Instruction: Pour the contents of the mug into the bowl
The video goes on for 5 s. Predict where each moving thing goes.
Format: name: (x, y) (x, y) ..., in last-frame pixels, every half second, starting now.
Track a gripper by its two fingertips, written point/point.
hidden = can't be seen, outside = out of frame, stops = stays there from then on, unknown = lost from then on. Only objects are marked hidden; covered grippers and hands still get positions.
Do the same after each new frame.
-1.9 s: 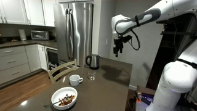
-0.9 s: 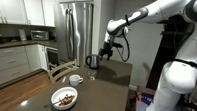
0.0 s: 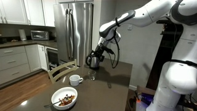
gripper: (97, 65)/(89, 62) (95, 65)/(87, 61) (93, 71)/(85, 64) (88, 78)/(82, 70) (86, 79)/(82, 71) (86, 80)/(83, 71) (84, 78)/(81, 69) (83, 78)/(81, 69) (81, 78)/(81, 70) (80, 81)/(80, 73) (80, 81)/(82, 73)

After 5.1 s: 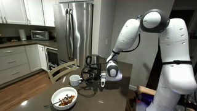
white mug: (75, 80) (75, 80) (75, 80) (75, 80) (75, 80) (75, 80) (75, 80) (74, 81) (73, 81) (71, 80) (71, 80)
gripper: (81, 80)/(83, 73) (83, 80)/(85, 74) (83, 81)/(85, 74) (79, 82)/(81, 74) (77, 82)/(79, 75) (77, 82)/(79, 75) (76, 82)/(78, 75) (75, 82)/(77, 76) (74, 81)/(76, 76) (74, 82)/(76, 76) (75, 82)/(77, 76)

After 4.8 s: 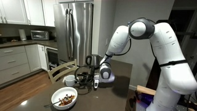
gripper: (75, 82)/(77, 76) (75, 82)/(78, 76) (76, 82)/(78, 76) (75, 81)/(77, 76) (75, 81)/(77, 77) (75, 80)/(76, 77) (76, 79)/(76, 78) (76, 80)/(77, 79) (77, 81)/(77, 80) stops

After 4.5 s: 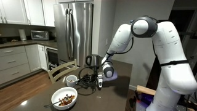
white mug: (72, 81) (73, 81) (73, 81) (74, 81) (75, 82) (75, 82) (76, 82) (76, 81) (76, 81) (75, 80) (74, 81)
gripper: (78, 81)/(78, 80) (78, 81)/(78, 80) (79, 81)/(79, 80) (80, 81)/(80, 80) (81, 80)/(81, 79) (81, 80)/(81, 79) (81, 79)/(81, 78) (81, 79)/(81, 77) (81, 78)/(80, 77) (80, 77)/(80, 76) (79, 78)/(78, 77)

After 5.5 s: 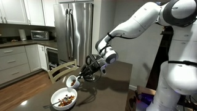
white mug: (73, 82) (73, 82) (73, 82) (74, 82) (73, 82) (74, 83) (72, 84) (70, 85) (69, 84) (69, 84) (67, 84)
gripper: (78, 79)/(78, 77) (78, 78)/(78, 77) (78, 79)/(77, 77) (79, 79)/(78, 77) (78, 79)/(77, 77) (79, 79)/(78, 78) (77, 80)/(76, 79) (76, 81)/(74, 80) (75, 80)/(74, 79) (75, 80)/(73, 79) (73, 80)/(72, 79)

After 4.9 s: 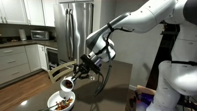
white mug: (67, 84) (66, 83) (64, 83) (63, 84) (63, 85) (64, 88) (64, 90) (64, 90) (64, 90) (63, 90) (61, 88)
gripper: (74, 81)/(72, 79) (72, 79)/(70, 78) (70, 80)/(68, 79) (69, 81)/(67, 80) (69, 81)/(67, 80) (71, 86)/(69, 85) (70, 88)/(68, 87) (71, 88)/(68, 87) (71, 90)/(68, 89) (70, 88)/(68, 87) (68, 86)/(66, 86)

